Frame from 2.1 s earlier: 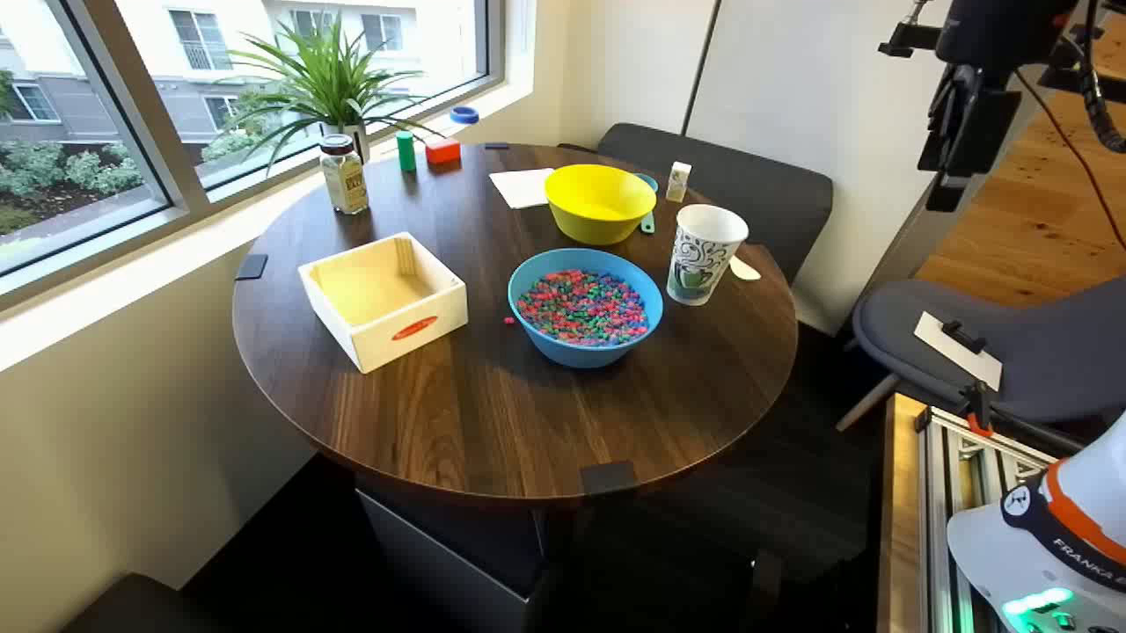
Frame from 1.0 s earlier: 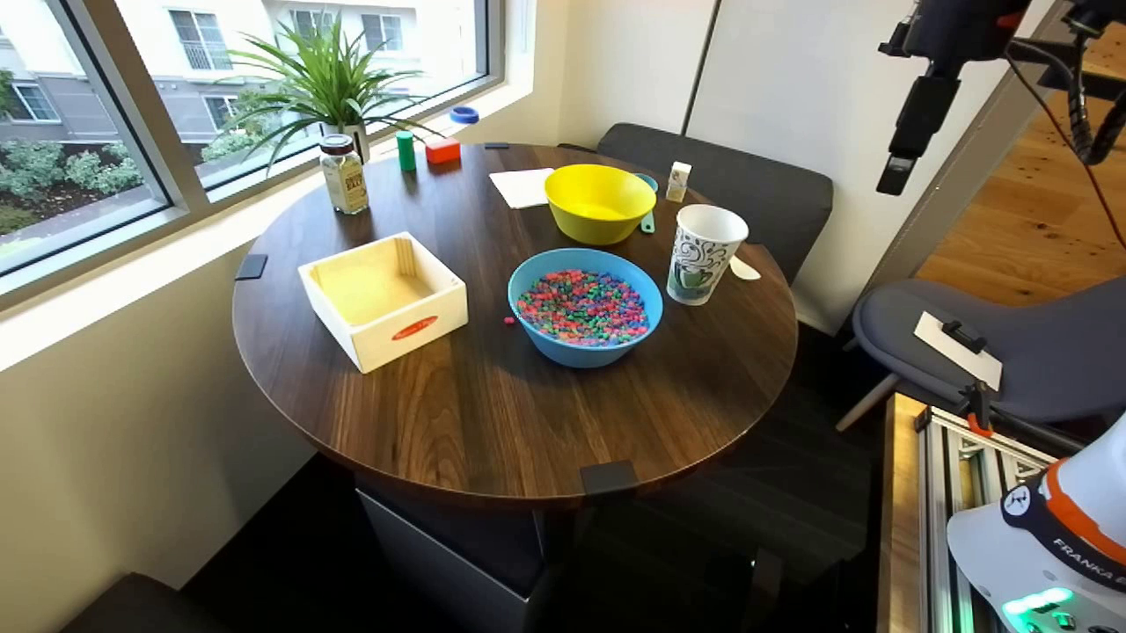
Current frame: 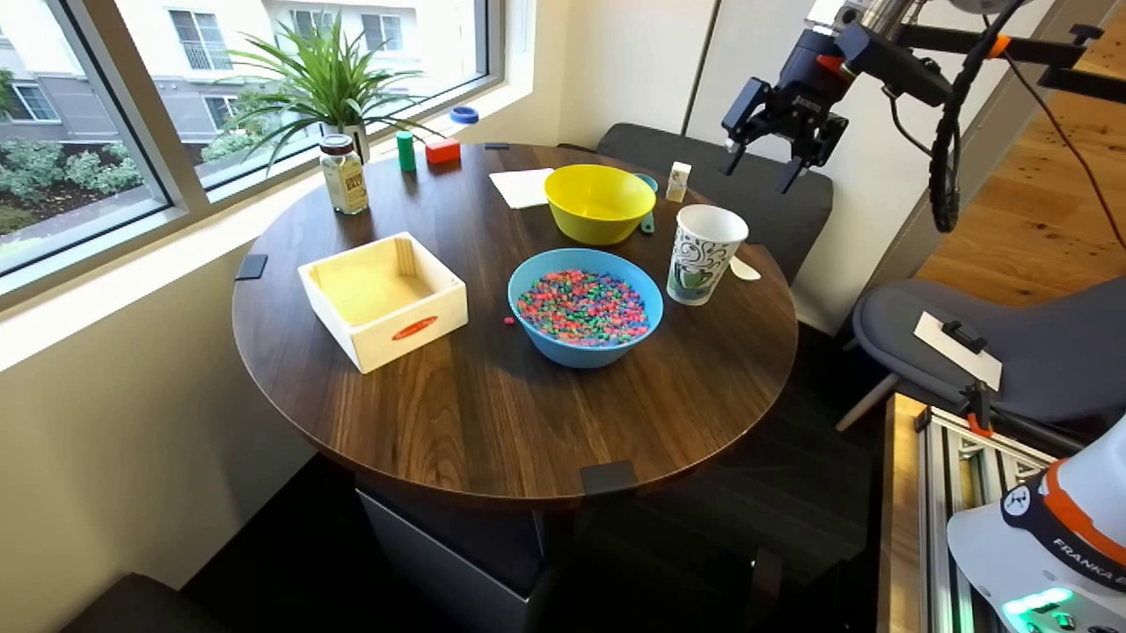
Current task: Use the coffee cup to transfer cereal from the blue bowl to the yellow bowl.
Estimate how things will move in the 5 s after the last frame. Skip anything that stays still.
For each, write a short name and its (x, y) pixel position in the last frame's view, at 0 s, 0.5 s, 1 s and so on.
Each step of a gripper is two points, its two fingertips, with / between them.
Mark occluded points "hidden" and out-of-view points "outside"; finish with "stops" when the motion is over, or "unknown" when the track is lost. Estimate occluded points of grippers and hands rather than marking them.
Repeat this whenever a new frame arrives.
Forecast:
gripper: (778, 190)/(728, 175) (761, 209)/(707, 191) (754, 229)/(700, 211) (748, 249)/(692, 230) (739, 258)/(683, 237) (731, 267)/(675, 247) (722, 279)/(665, 258) (714, 285)/(658, 263) (713, 288)/(656, 267) (712, 292)/(656, 271) (703, 293)/(665, 279)

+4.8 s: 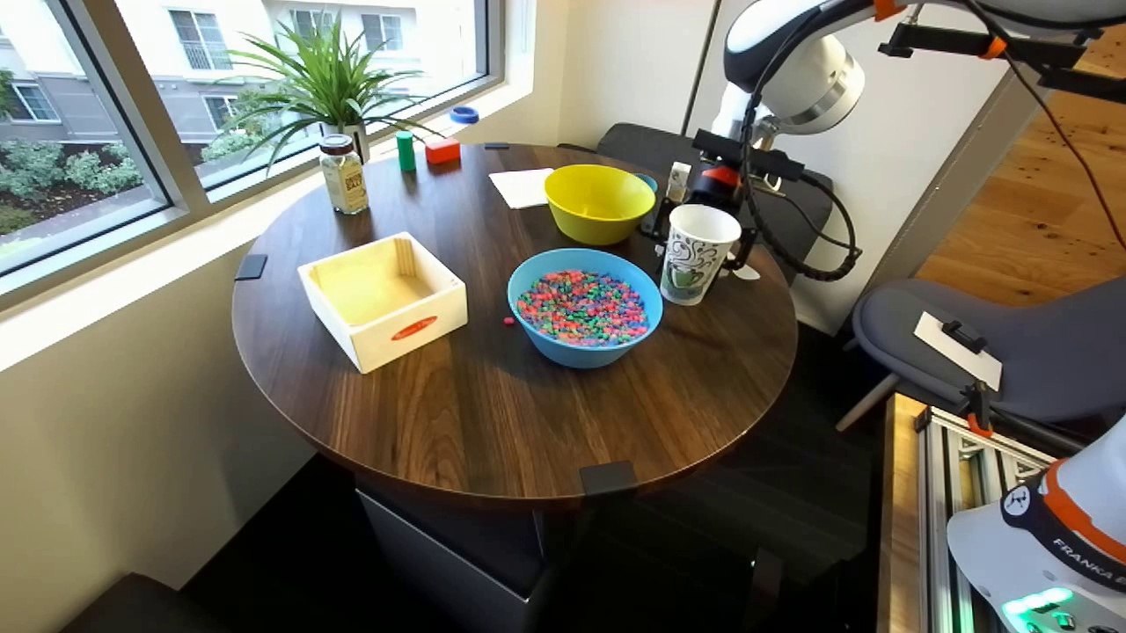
white patterned paper coffee cup: (697, 253) (693, 250) (700, 233) (708, 214) (712, 198) (691, 193) (670, 188) (642, 185) (603, 195) (595, 208) (591, 220)
gripper: (708, 293)/(661, 276) (702, 289)/(664, 276) (723, 267)/(683, 257) (743, 235)/(700, 233) (717, 202)/(675, 205) (709, 202)/(666, 205) (690, 171)/(648, 180) (639, 147)/(597, 162) (609, 149)/(566, 163) (603, 163)/(559, 179) (601, 165)/(558, 182)

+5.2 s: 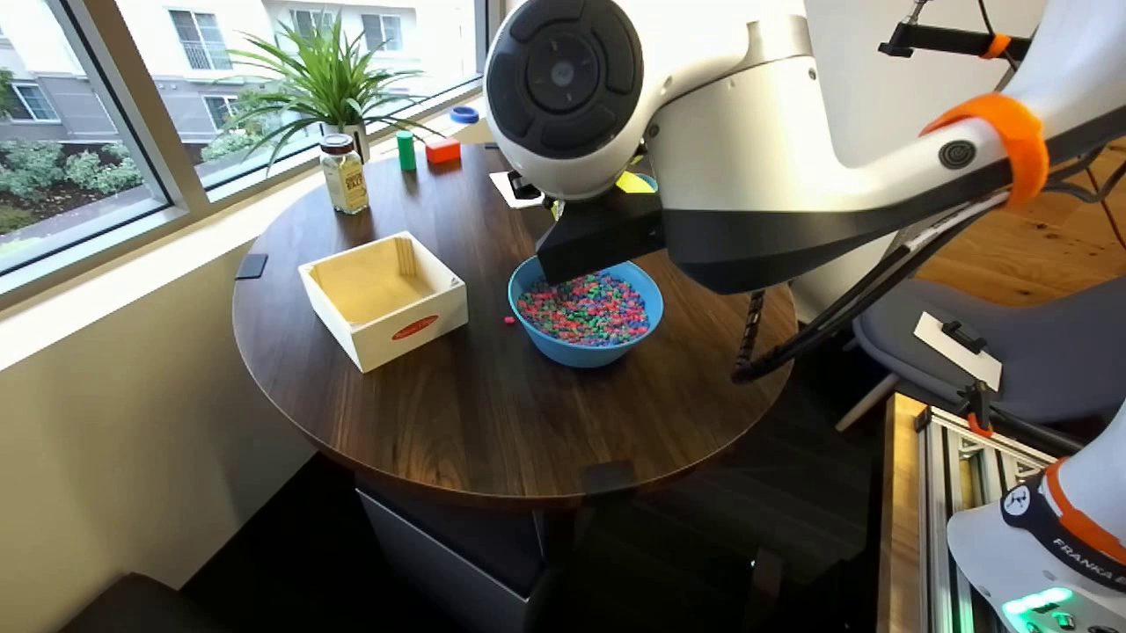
white patterned paper coffee cup: (589, 225) (583, 250) (582, 260) (580, 270) (577, 275) (570, 283) (564, 283) (562, 284) (562, 290) stops
gripper: (600, 163)/(556, 179) (595, 194)/(551, 208) (609, 191)/(565, 206) (605, 204)/(563, 221) (601, 207)/(558, 222) (591, 216)/(547, 231) (572, 220)/(528, 234) (562, 222)/(517, 235) (559, 225)/(515, 242) (560, 248)/(517, 267) (557, 251)/(514, 269)

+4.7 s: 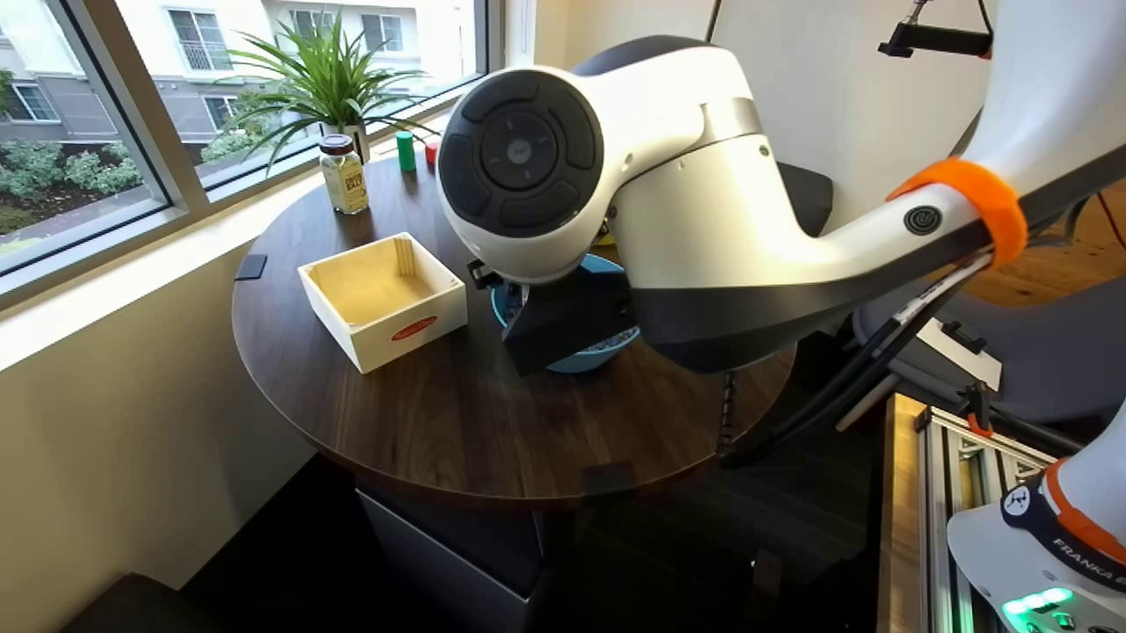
white patterned paper coffee cup: (563, 297) (561, 295) (565, 287) (568, 269) (574, 248) (593, 221) (612, 196) (624, 171) (643, 140) (658, 114) (666, 101)
colorful cereal: (572, 315) (566, 316) (565, 315) (563, 300) (564, 280) (583, 253) (601, 227) (611, 200) (628, 168) (645, 139) (655, 128)
gripper: (560, 248)/(517, 267) (555, 252)/(511, 268) (556, 246)/(510, 259) (571, 224)/(526, 235) (577, 204)/(531, 212) (602, 172)/(555, 176) (615, 164)/(568, 166) (624, 150)/(578, 150) (660, 116)/(618, 112) (683, 89)/(643, 82) (699, 73)/(661, 67)

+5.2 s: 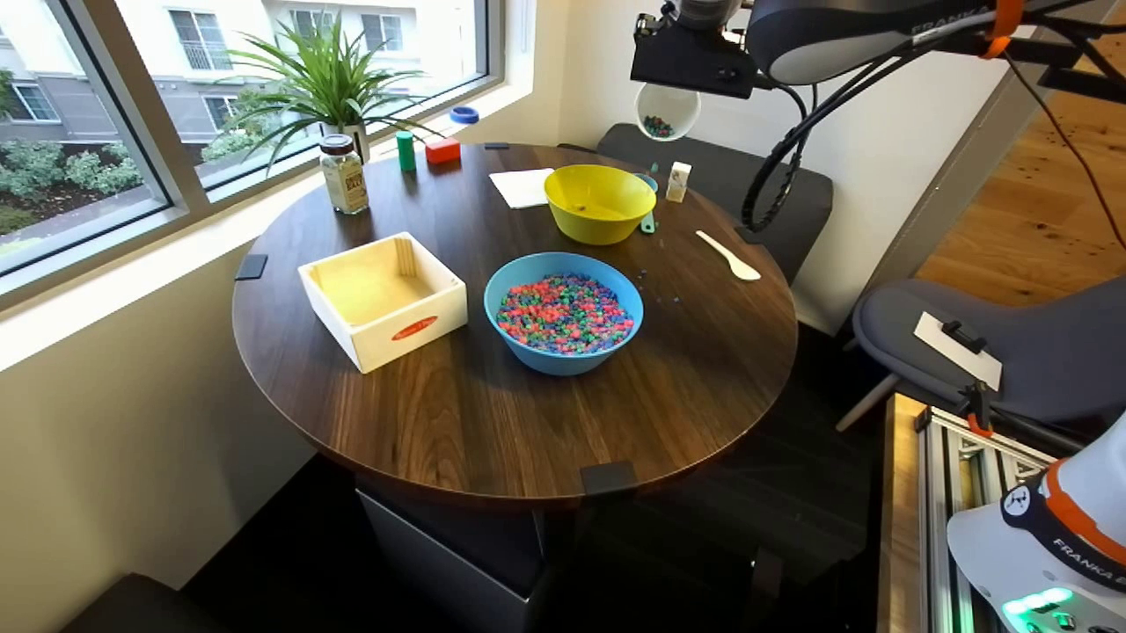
white patterned paper coffee cup: (667, 100) (652, 95) (649, 91) (649, 86) (647, 83) (646, 96) (644, 116) (668, 144) (693, 168) (705, 188) (707, 205)
colorful cereal: (656, 128) (636, 140) (600, 211) stops
gripper: (699, 73)/(661, 67) (684, 67)/(647, 61) (681, 53)/(643, 49) (685, 41)/(646, 40) (679, 27)/(639, 29) (680, 55)/(641, 53) (673, 93)/(634, 87) (679, 149)/(639, 141) (699, 188)/(658, 180) (714, 217)/(673, 209) (715, 219)/(674, 211)

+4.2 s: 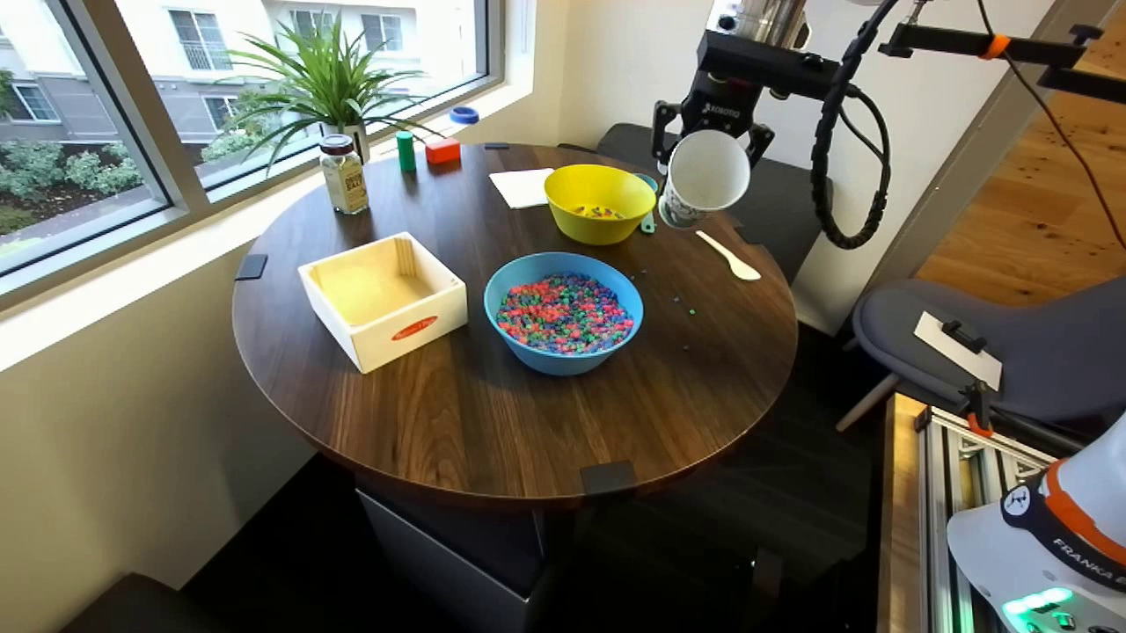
white patterned paper coffee cup: (704, 178) (706, 195) (707, 212) (709, 231) (716, 263) (731, 273) (740, 283) (749, 293) stops
gripper: (707, 202)/(665, 194) (715, 219)/(674, 211) (713, 223)/(672, 215) (708, 262)/(667, 253) (716, 294)/(675, 286) (734, 308)/(691, 300) (748, 318)/(705, 313) (754, 323)/(712, 322) (762, 319)/(712, 319) (778, 301)/(715, 305) (779, 253)/(717, 259)

